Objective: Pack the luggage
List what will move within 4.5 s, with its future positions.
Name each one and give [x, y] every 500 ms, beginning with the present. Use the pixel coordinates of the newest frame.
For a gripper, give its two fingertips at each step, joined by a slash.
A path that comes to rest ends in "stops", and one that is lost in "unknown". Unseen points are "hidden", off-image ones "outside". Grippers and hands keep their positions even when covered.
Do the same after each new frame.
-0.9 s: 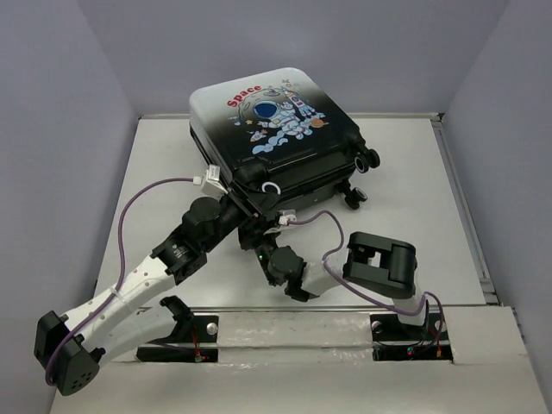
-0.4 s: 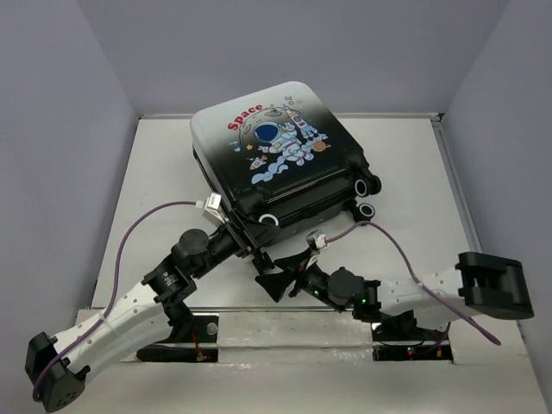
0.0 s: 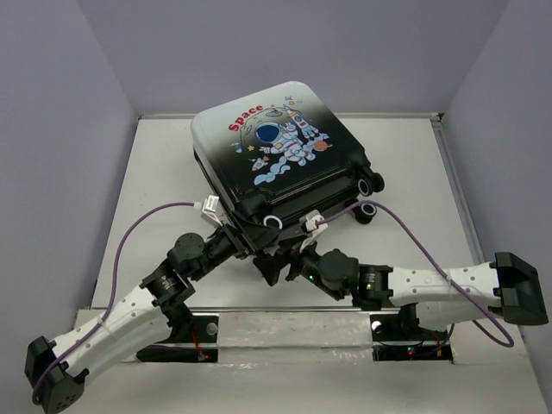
space-print suitcase: [281, 164] [281, 164] [278, 161] [280, 160] [280, 160] [281, 158] [288, 160] [301, 170] stops
robot's left gripper: [268, 233]/[278, 228] [260, 227]/[270, 220] [249, 224]/[259, 216] [238, 249]/[245, 247] [238, 244]/[250, 241] [245, 230]/[251, 229] [234, 225]/[234, 225] [208, 212]/[208, 212] [198, 208]/[219, 199] [182, 205]/[205, 205]
robot's right gripper: [255, 256]/[278, 241] [251, 234]/[275, 221] [245, 224]/[260, 216] [248, 223]/[264, 214] [250, 223]/[266, 213] [248, 222]/[264, 213] [264, 228]/[279, 219] [288, 244]/[303, 233] [264, 244]/[287, 228] [312, 228]/[333, 205]

